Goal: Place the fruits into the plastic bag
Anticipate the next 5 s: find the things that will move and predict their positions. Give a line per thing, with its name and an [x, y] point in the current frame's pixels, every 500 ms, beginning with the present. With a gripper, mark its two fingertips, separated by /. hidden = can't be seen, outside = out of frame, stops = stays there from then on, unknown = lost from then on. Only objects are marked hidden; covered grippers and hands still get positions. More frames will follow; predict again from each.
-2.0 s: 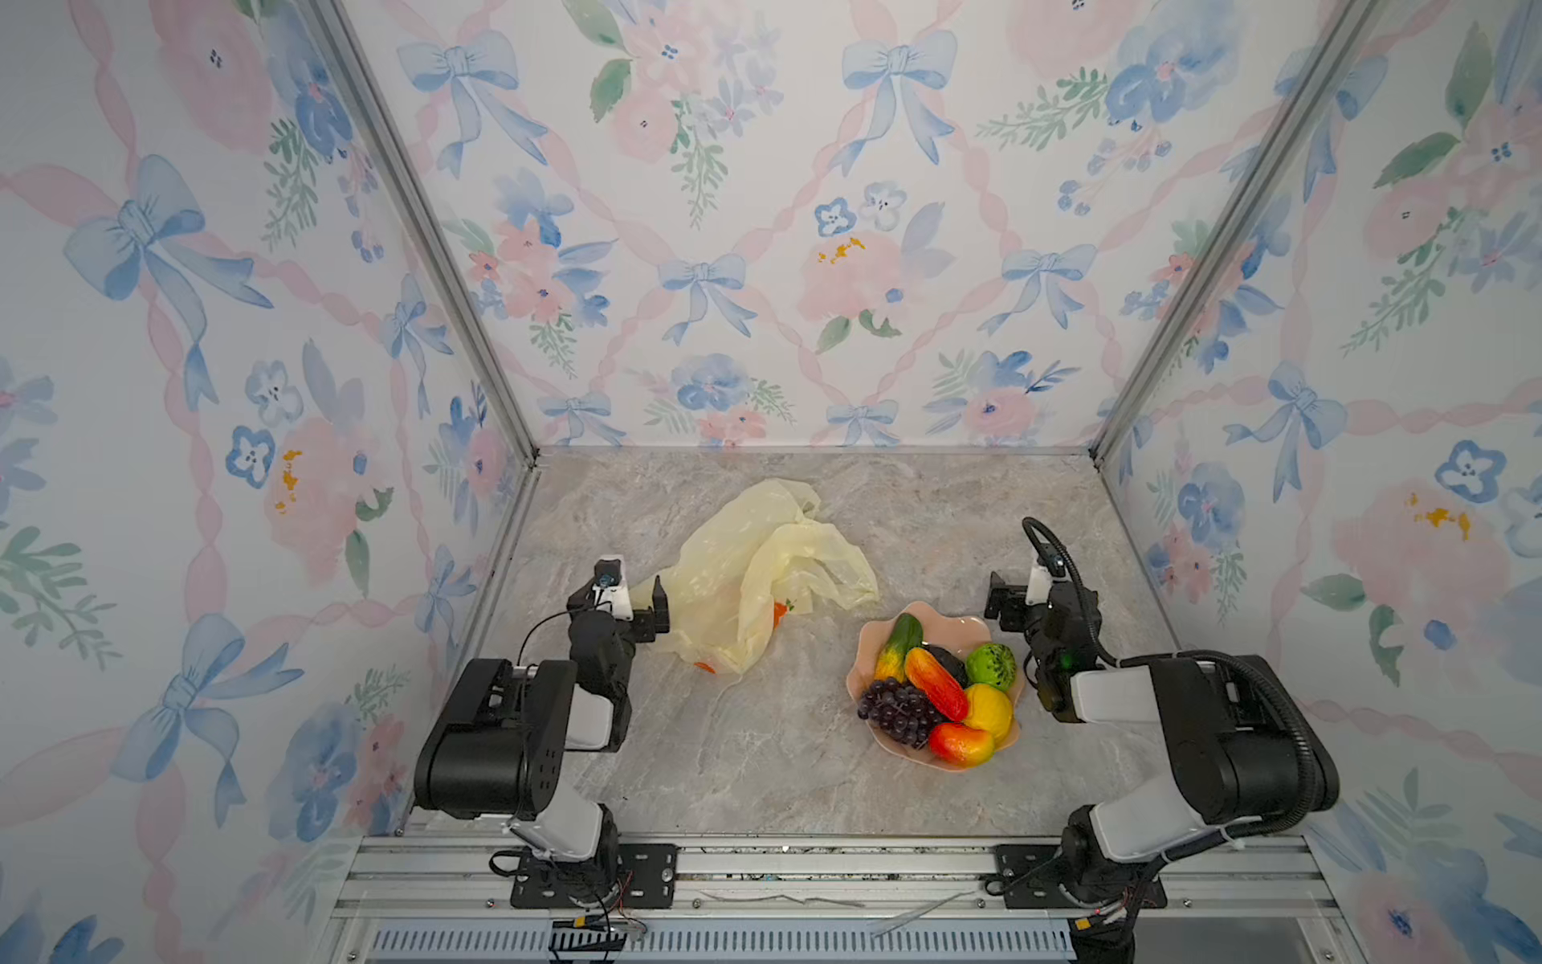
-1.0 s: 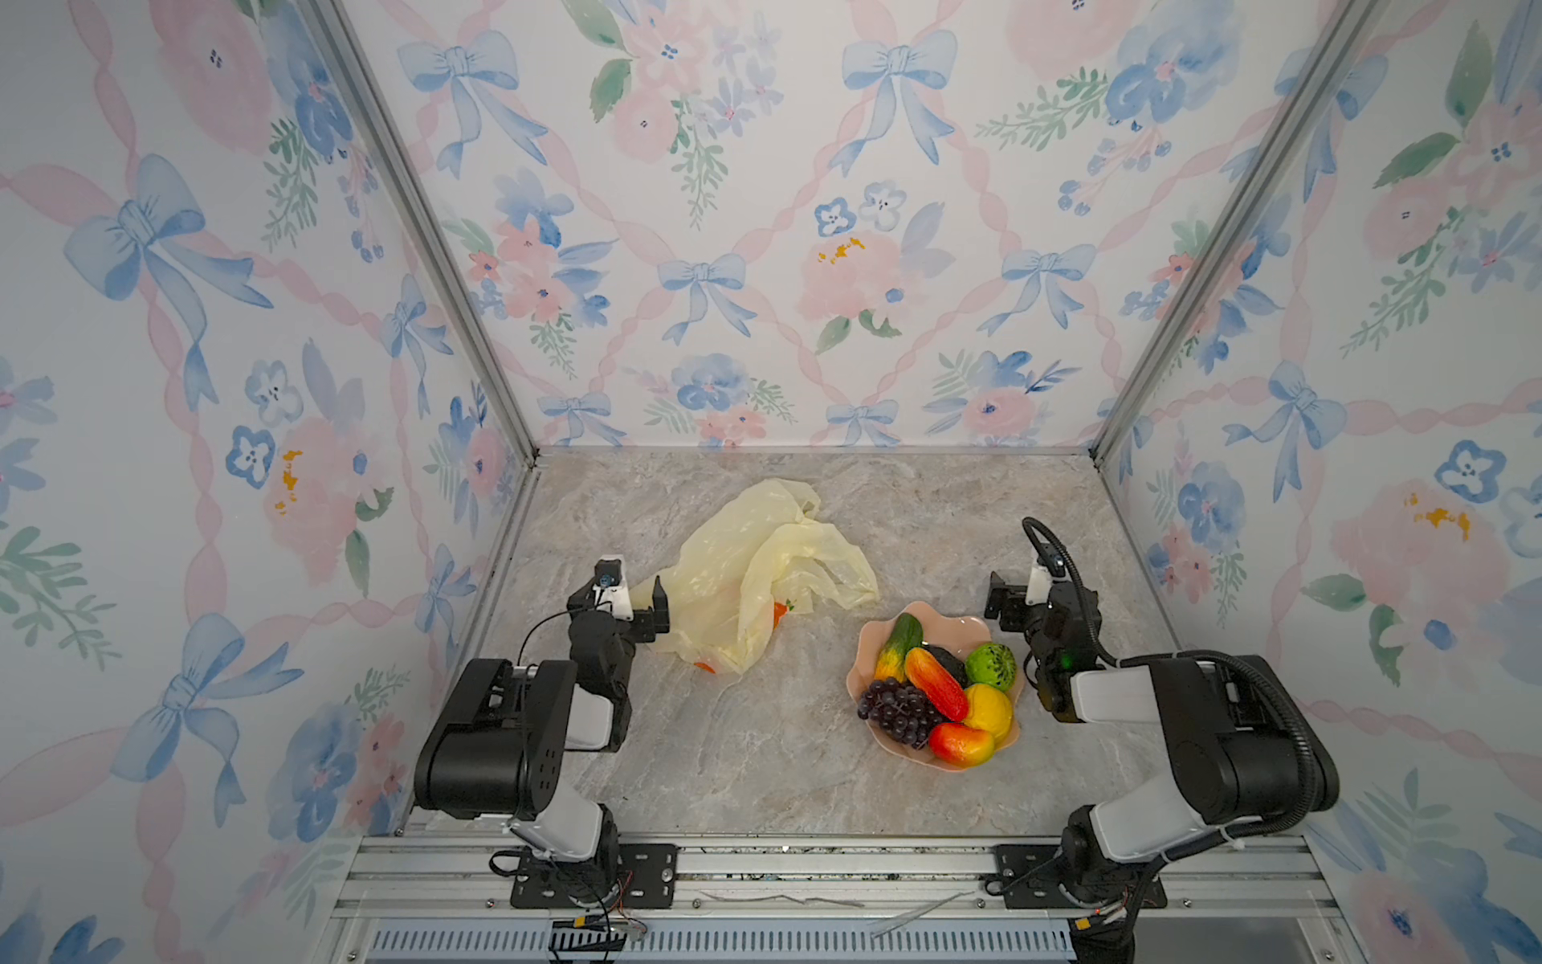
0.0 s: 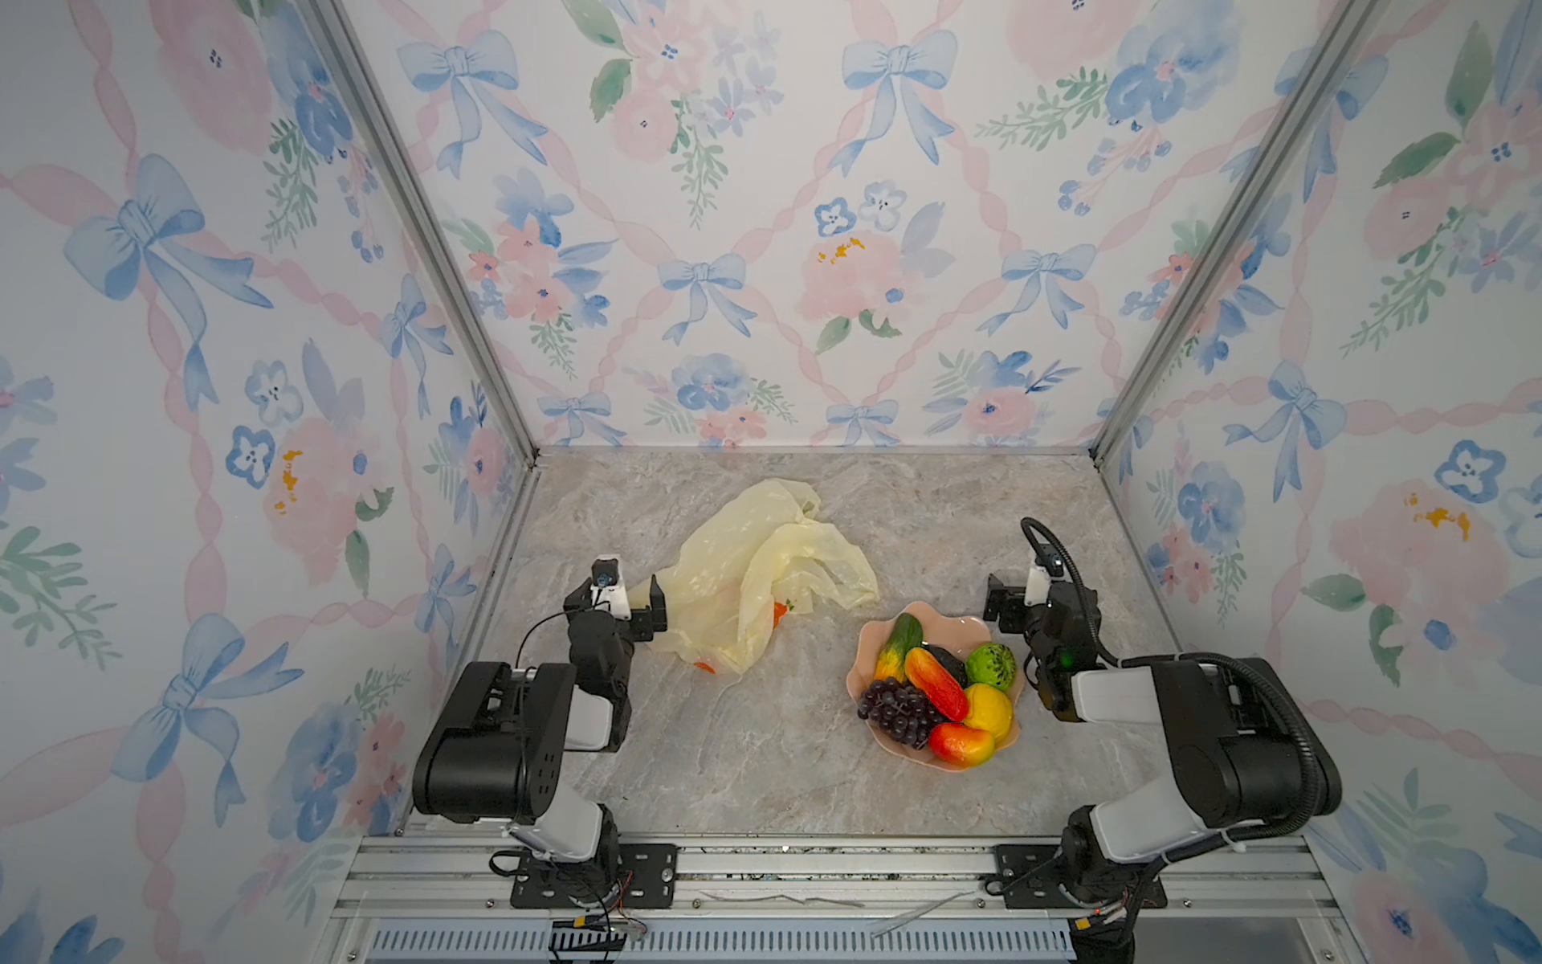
robot's left gripper: [596, 580]/[656, 579] [579, 562]/[642, 556] [561, 532]/[625, 513] [641, 504]/[697, 489] [802, 597]/[850, 588] [847, 627]/[895, 622] [863, 639]/[911, 635] [869, 642]/[916, 638] [868, 642]/[916, 638] stops
robot's right gripper: [989, 579]/[1047, 580] [987, 550]/[1047, 549] [1003, 513]/[1065, 521] [1005, 526]/[1063, 545] [1023, 625]/[1075, 668] [1002, 668]/[1045, 717] [993, 662]/[1028, 711] [983, 651]/[1015, 698] [963, 639]/[997, 683] [986, 645]/[1034, 683] [965, 656]/[1007, 690]

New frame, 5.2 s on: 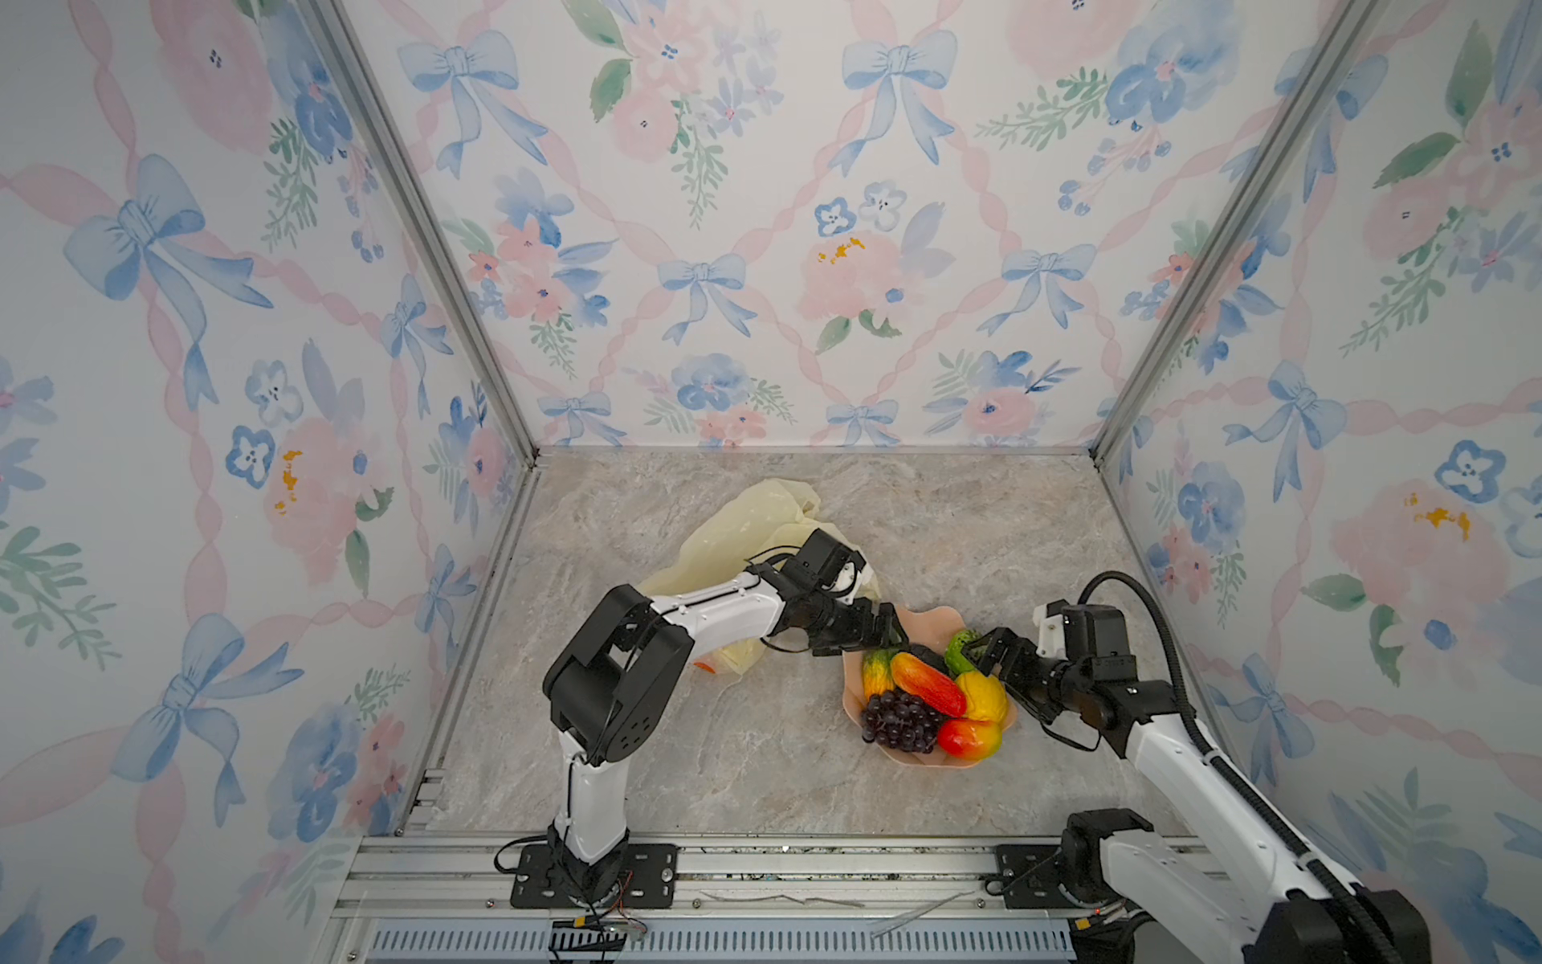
pale yellow plastic bag: [749, 571] [748, 571] [747, 571] [732, 561] [723, 554] [724, 554] [728, 554] [728, 554] [761, 517] [804, 471] [846, 424]
pink scalloped bowl: [925, 684] [901, 675] [877, 665] [832, 646] [809, 641] stops
long red-orange fruit: [928, 684] [902, 674] [877, 663] [832, 646] [809, 643] stops
purple grape bunch: [901, 721] [878, 712] [855, 704] [813, 687] [793, 687] stops
red-yellow mango: [969, 737] [946, 723] [923, 709] [878, 689] [858, 686] stops
round yellow fruit: [981, 699] [954, 686] [928, 672] [883, 653] [862, 648] stops
bumpy green fruit: [966, 653] [937, 642] [908, 631] [866, 614] [845, 612] stops
long green-yellow fruit: [879, 663] [853, 658] [826, 653] [784, 638] [761, 636] stops
dark avocado: [925, 665] [898, 657] [870, 648] [825, 629] [804, 627] stops
robot's left gripper: [860, 650]/[907, 644] [851, 654]/[899, 646] [818, 646]/[865, 633] [773, 629]/[818, 612] [748, 624]/[792, 606] [732, 628]/[777, 611] [708, 602]/[754, 585] [693, 596]/[739, 579] [689, 596]/[734, 577] [686, 596]/[731, 576] [697, 528]/[749, 522]
robot's right gripper: [962, 651]/[1002, 685] [938, 646]/[978, 679] [897, 625]/[939, 654] [849, 608]/[890, 634] [828, 606]/[871, 629] [851, 609]/[898, 628] [833, 524]/[882, 519] [793, 566]/[832, 543] [788, 545]/[818, 527] [806, 504]/[807, 504] [927, 382]/[928, 383]

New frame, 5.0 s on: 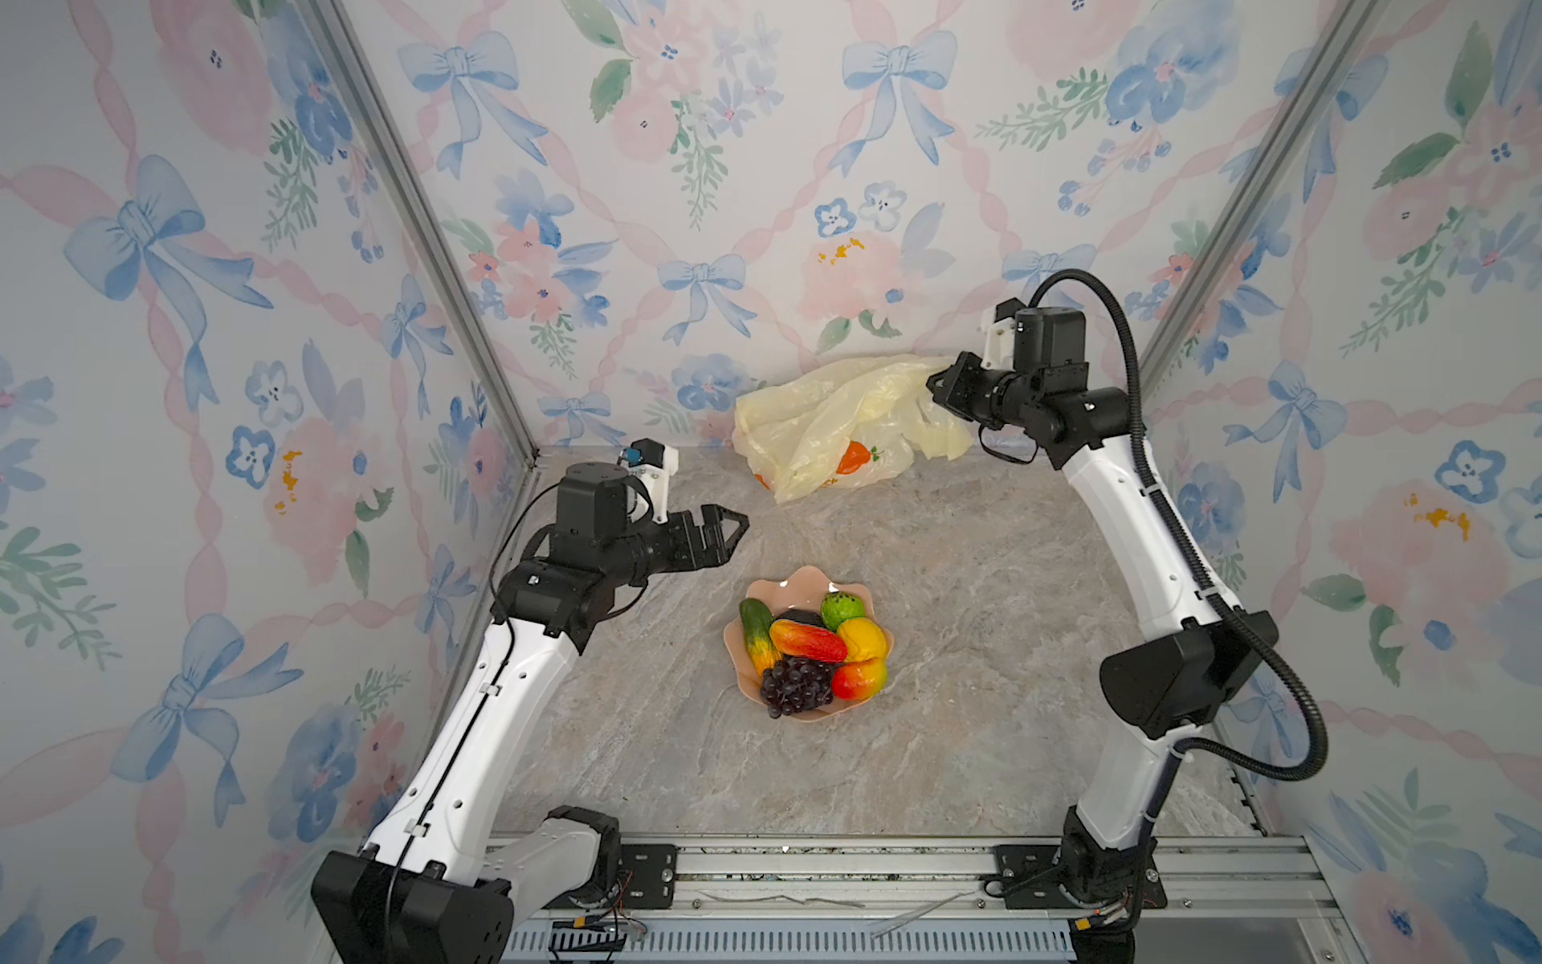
pale yellow plastic bag: [846, 424] [884, 489] [879, 511] [865, 483] [866, 487] [860, 524] [876, 553] [900, 578] [923, 602] [924, 596] [925, 589]
robot's left gripper: [697, 528]/[749, 522] [837, 515]/[895, 554] [893, 513]/[955, 559] [896, 501]/[938, 526] [912, 512]/[913, 513] [812, 510]/[859, 532] [886, 536]/[939, 595] [875, 529]/[919, 576] [895, 540]/[896, 541] [887, 496]/[889, 497] [885, 502]/[887, 502]
robot's right gripper: [927, 382]/[928, 383] [914, 445]/[915, 446] [897, 440]/[898, 442] [912, 417]/[913, 418] [909, 419]/[910, 420] [918, 513]/[918, 515] [933, 492]/[933, 493] [930, 487]/[929, 488] [934, 481]/[931, 492] [916, 456]/[936, 511] [977, 546]/[1032, 581]

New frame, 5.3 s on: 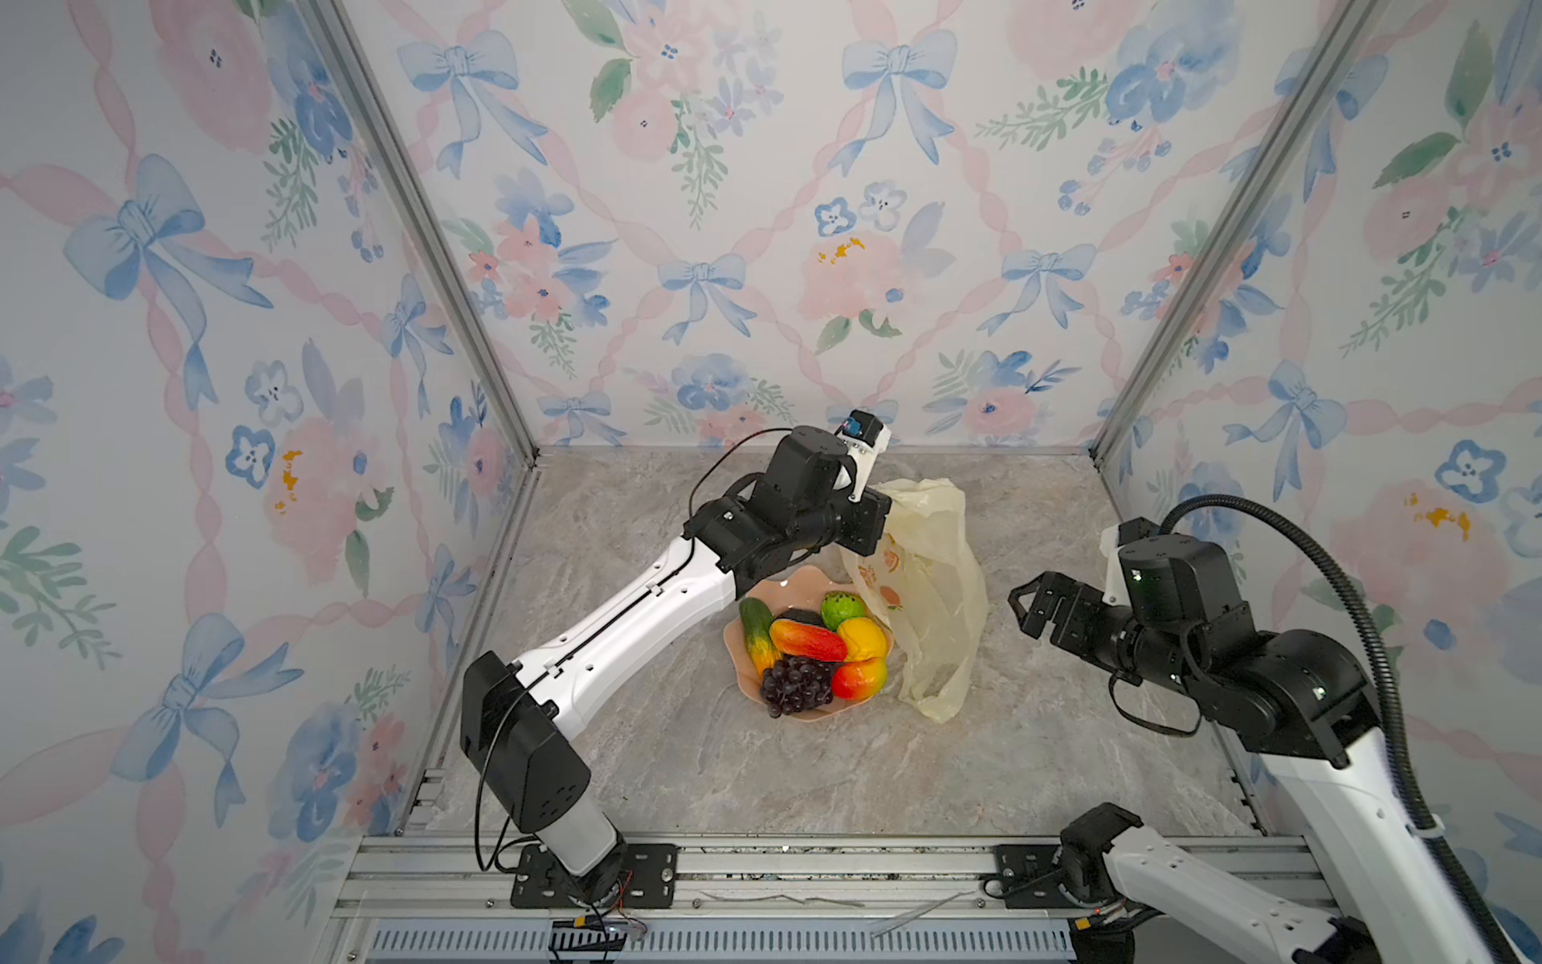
pale yellow plastic bag: [925, 586] [932, 590] [935, 588] [933, 582] [934, 561] [902, 480] [855, 445] [839, 397] [791, 489] [766, 487] [721, 430]
robot's left gripper: [890, 505]/[891, 506] [900, 510]/[901, 511] [902, 510]/[903, 511] [897, 508]/[898, 508] [870, 493]/[871, 494] [817, 431]/[819, 431] [756, 438]/[758, 438] [814, 282]/[815, 283] [704, 518]/[705, 518] [692, 467]/[693, 467] [599, 416]/[601, 416]
robot's right gripper: [1011, 596]/[1076, 626] [994, 682]/[1056, 710] [958, 688]/[1015, 716] [952, 670]/[987, 691] [1006, 643]/[1007, 644] [1000, 459]/[1002, 460] [928, 465]/[930, 466] [943, 298]/[945, 298] [854, 547]/[856, 547] [841, 460]/[842, 460] [824, 377]/[826, 376]

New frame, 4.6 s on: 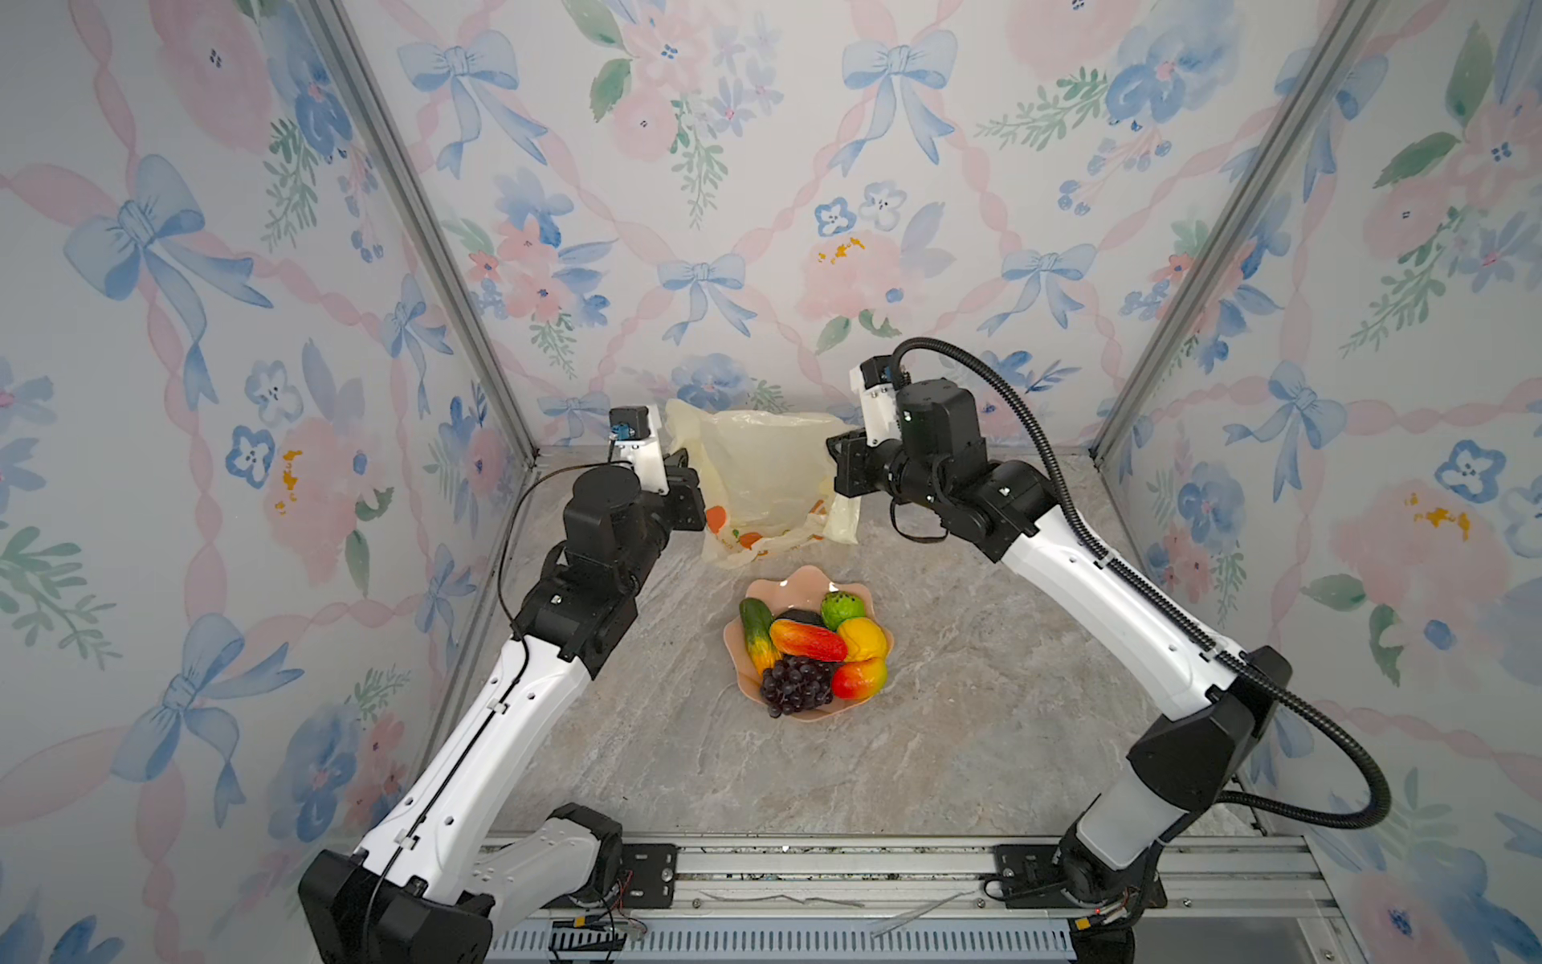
pale yellow plastic bag: [761, 477] [706, 412] [691, 516] [703, 524] [722, 518] [732, 524] [744, 534] stops
robot's left gripper: [685, 452]/[687, 452] [584, 463]/[586, 463] [636, 548]/[637, 547] [636, 556]/[637, 556] [653, 565]/[654, 565] [670, 573]/[672, 572] [684, 572]/[685, 571] [695, 570]/[696, 570] stops
robot's right gripper: [827, 443]/[828, 442] [832, 405]/[833, 404] [781, 549]/[782, 549] [774, 494]/[775, 494] [776, 487]/[801, 481] [783, 489]/[831, 479] [846, 475]/[896, 472] [836, 599]/[887, 583] [810, 655]/[843, 628] [798, 654]/[824, 628] [800, 652]/[820, 632]

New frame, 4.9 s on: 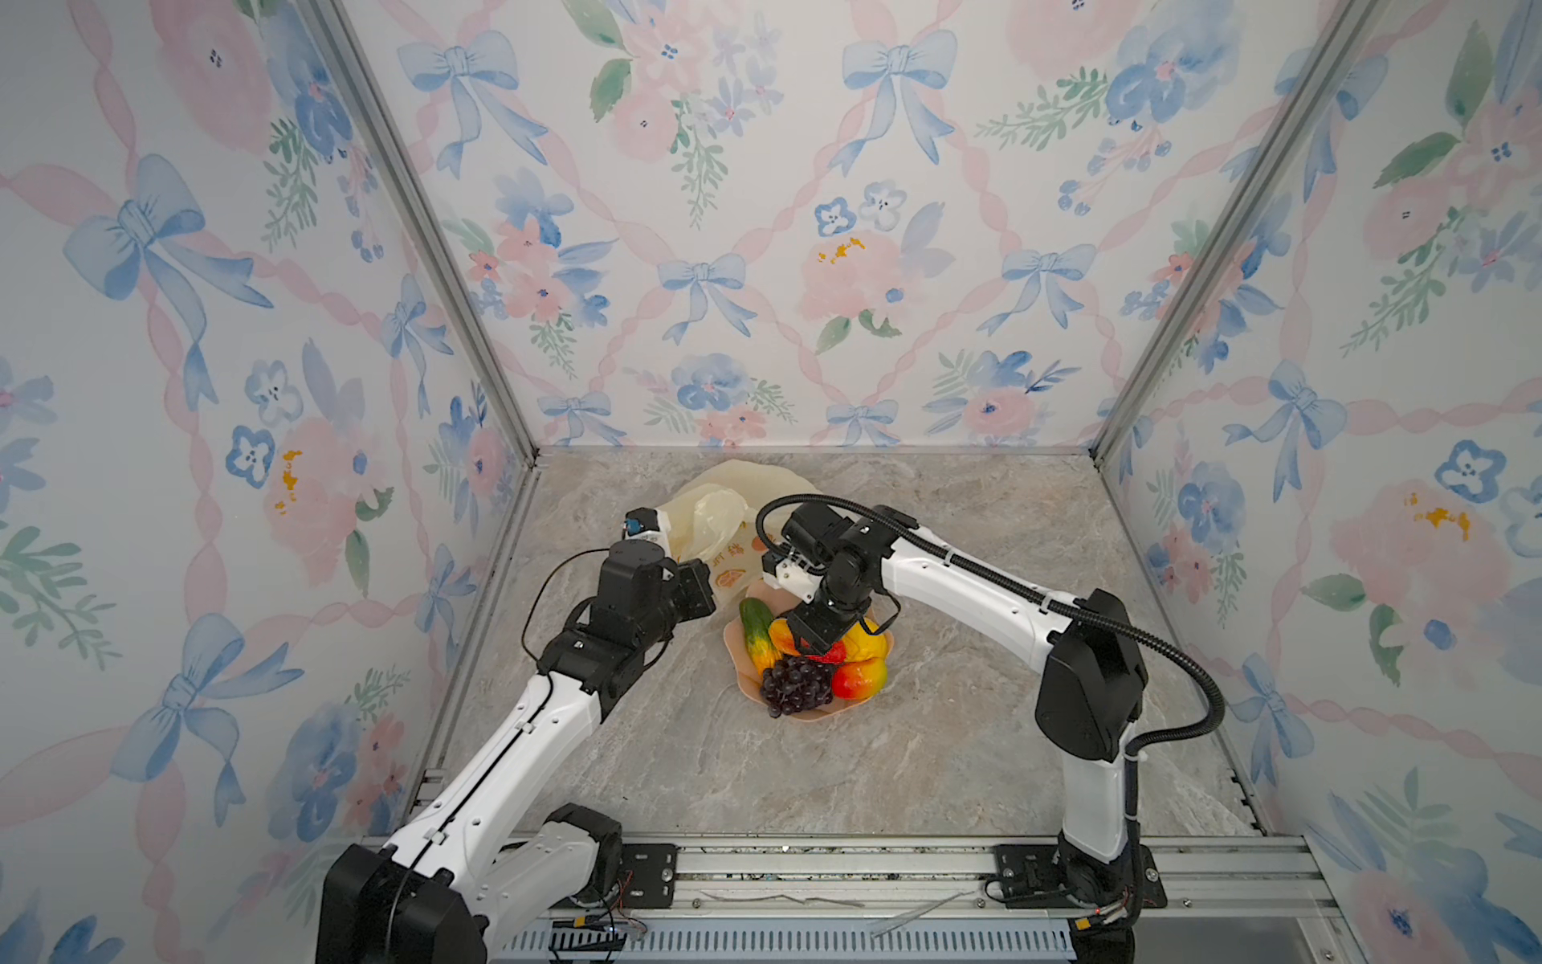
pale yellow plastic bag: [747, 535] [747, 535] [747, 535] [747, 535] [747, 535] [746, 532] [739, 524] [736, 516] [730, 515] [715, 510] [713, 513]
long red-orange fruit: [807, 641] [803, 636] [799, 629] [796, 617] [785, 602] [749, 563] [744, 545] hidden hidden hidden hidden
robot's left gripper: [707, 570]/[708, 569] [706, 569]/[707, 568] [706, 569]/[707, 569] [707, 569]/[708, 569] [707, 567]/[708, 567] [710, 568]/[711, 568] [721, 555]/[722, 555] [745, 545]/[746, 545] [754, 542]/[755, 542] [733, 540]/[734, 540] [707, 532]/[708, 531]
robot's right gripper: [800, 651]/[822, 630] [794, 659]/[822, 630] [799, 648]/[815, 631] [802, 633]/[816, 619] [783, 614]/[800, 610] [740, 572]/[753, 581] [730, 542]/[741, 553] [725, 513]/[735, 525] [721, 511]/[736, 528] [697, 502]/[725, 524] [748, 549]/[790, 560]

